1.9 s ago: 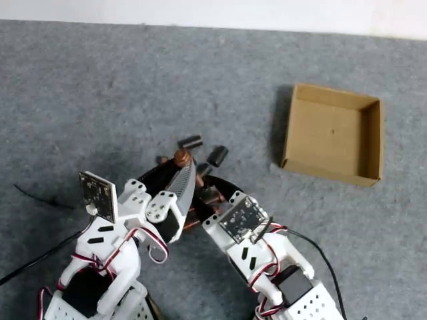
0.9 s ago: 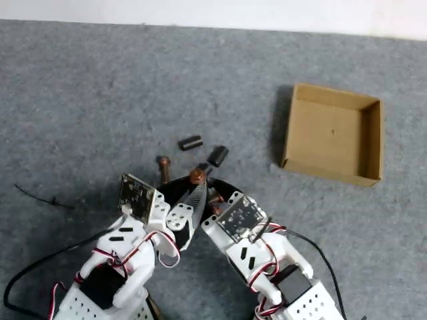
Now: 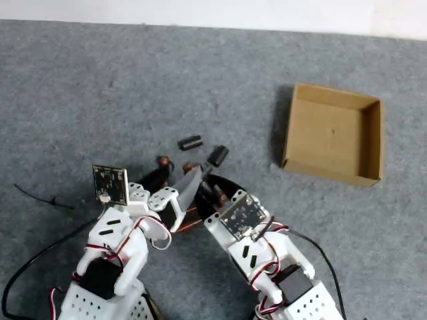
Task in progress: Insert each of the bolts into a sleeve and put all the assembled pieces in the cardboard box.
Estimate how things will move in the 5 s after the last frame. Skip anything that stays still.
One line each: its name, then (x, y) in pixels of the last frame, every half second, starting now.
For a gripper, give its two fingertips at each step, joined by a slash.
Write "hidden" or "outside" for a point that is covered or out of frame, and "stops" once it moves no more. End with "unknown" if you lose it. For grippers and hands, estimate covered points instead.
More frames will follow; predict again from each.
copper bolt: (211, 186) (213, 187) (214, 188) (231, 178) (248, 168) (264, 157) hidden hidden hidden hidden hidden
black sleeve: (208, 183) (209, 183) (209, 183) (227, 174) (245, 166) (263, 157) hidden hidden hidden hidden hidden
left gripper: (169, 165)/(200, 166) (176, 167)/(205, 169) (183, 170)/(210, 173) (170, 161)/(189, 163) (156, 152)/(168, 154) (142, 143)/(147, 145) stops
right gripper: (199, 185)/(211, 176) (200, 186)/(212, 176) (202, 186)/(213, 177) (220, 175)/(233, 168) (238, 163)/(252, 159) (256, 152)/(271, 150) (288, 147)/(302, 149) (314, 141)/(328, 147) (313, 136)/(332, 144) (301, 134)/(327, 144) (267, 141)/(291, 150)

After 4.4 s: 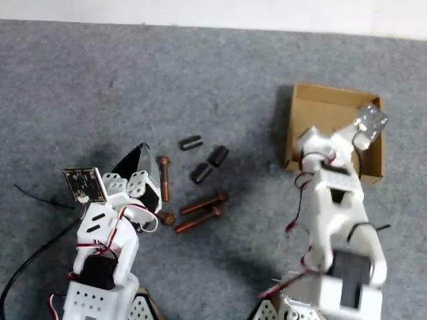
right gripper: (308, 133)/(334, 143) (273, 140)/(298, 149) (239, 147)/(262, 154) (211, 152)/(233, 159) (211, 152)/(232, 159) (210, 151)/(231, 159) (210, 150)/(230, 159) (211, 151)/(230, 158) (210, 152)/(227, 156) (211, 151)/(225, 153) (216, 148)/(230, 149)

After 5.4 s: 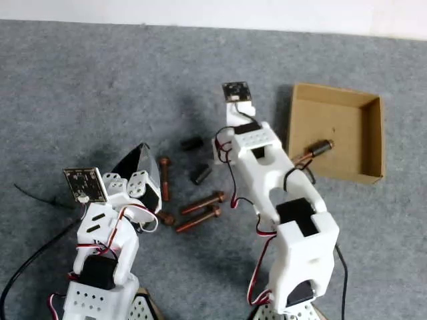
left gripper: (142, 143)/(147, 145) (142, 143)/(147, 145) (144, 144)/(149, 146) (153, 150)/(158, 151) (160, 163)/(164, 164) (158, 168)/(166, 168) (155, 170)/(167, 171) (153, 170)/(169, 171) (154, 167)/(172, 168) (156, 165)/(173, 166) (156, 163)/(173, 163)
right gripper: (220, 146)/(234, 146) (221, 150)/(235, 149) (222, 154)/(237, 152) stops

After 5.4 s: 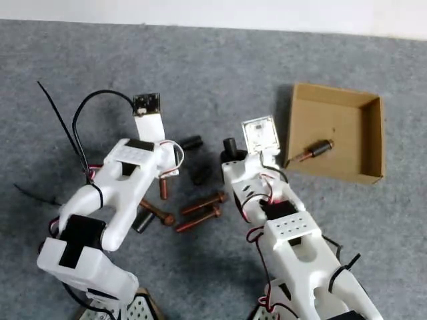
copper bolt: (162, 177) (162, 175) (163, 174) (163, 173) (163, 173) (154, 174) (149, 167) (146, 161) (143, 151) (154, 151) (140, 137)
black sleeve: (231, 149) (231, 149) (231, 149) (231, 149) (231, 149) (231, 149) (231, 149) (231, 149) (234, 151) (207, 164) (192, 168)
left gripper: (153, 162)/(170, 159) (154, 162)/(169, 159) (154, 162)/(167, 159) (155, 161)/(166, 159) (155, 161)/(166, 159) (145, 161)/(156, 158) (140, 155)/(151, 153) (136, 146)/(148, 144) (129, 136)/(142, 133) (142, 136)/(155, 133) (123, 126)/(135, 122)
right gripper: (223, 154)/(239, 152) (223, 154)/(239, 152) (223, 154)/(239, 152) (223, 154)/(239, 152) (223, 154)/(239, 152) (223, 154)/(239, 152) (223, 154)/(239, 152) (223, 154)/(239, 152) (226, 157)/(241, 154) (201, 170)/(216, 165) (186, 174)/(201, 167)

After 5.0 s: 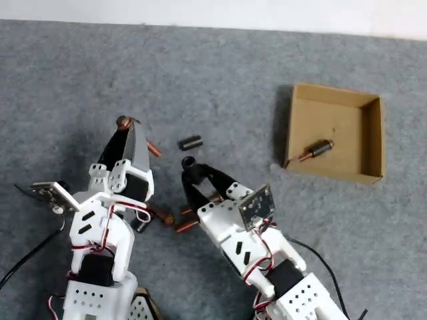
copper bolt: (139, 136) (154, 140) (161, 142) (166, 149) (174, 160) (181, 171) (184, 174) (189, 180) (205, 171) (241, 155) (281, 145)
black sleeve: (191, 168) (191, 168) (186, 173) (184, 175) (185, 175) (185, 175) (185, 174) (187, 175) (203, 166) (240, 151) (282, 140)
left gripper: (121, 125)/(133, 121) (137, 127)/(150, 123) (145, 128)/(158, 124) (151, 136)/(164, 132) (159, 147)/(173, 144) (168, 159)/(181, 156) (169, 161)/(213, 163) (148, 146)/(197, 143) (138, 140)/(167, 138) (128, 136)/(133, 136) (128, 139)/(133, 139)
right gripper: (185, 175)/(200, 167) (185, 175)/(200, 167) (181, 180)/(195, 171) (179, 182)/(192, 173) (179, 182)/(193, 173) (179, 182)/(193, 173) (180, 181)/(193, 172) (181, 181)/(194, 171) (196, 171)/(210, 163) (233, 154)/(248, 150) (274, 143)/(289, 143)

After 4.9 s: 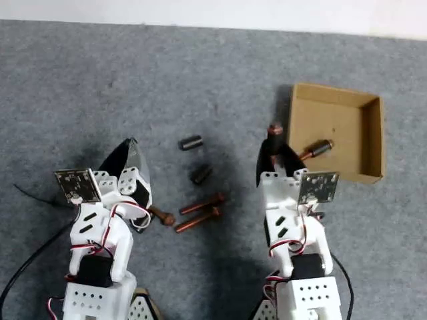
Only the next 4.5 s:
copper bolt: (314, 151) (314, 151) hidden hidden hidden hidden (322, 165) stops
black sleeve: (320, 148) (320, 148) hidden hidden hidden hidden (326, 165) stops
copper bolt: (274, 146) (301, 142) (322, 140) hidden hidden hidden (304, 149) stops
black sleeve: (275, 141) (303, 137) (324, 134) hidden hidden hidden (301, 144) stops
left gripper: (128, 139)/(133, 139) (128, 139)/(133, 139) (128, 139)/(133, 139) (128, 139)/(133, 139) (128, 139)/(133, 139) (128, 139)/(133, 139) (125, 140)/(131, 140) (103, 141)/(108, 141) stops
right gripper: (266, 144)/(282, 143) (294, 141)/(310, 143) (315, 135)/(330, 141) (309, 133)/(329, 142) (302, 128)/(324, 139) (270, 133)/(290, 139) (222, 149)/(243, 143) (198, 151)/(217, 139) (185, 148)/(202, 135) (183, 146)/(198, 133)

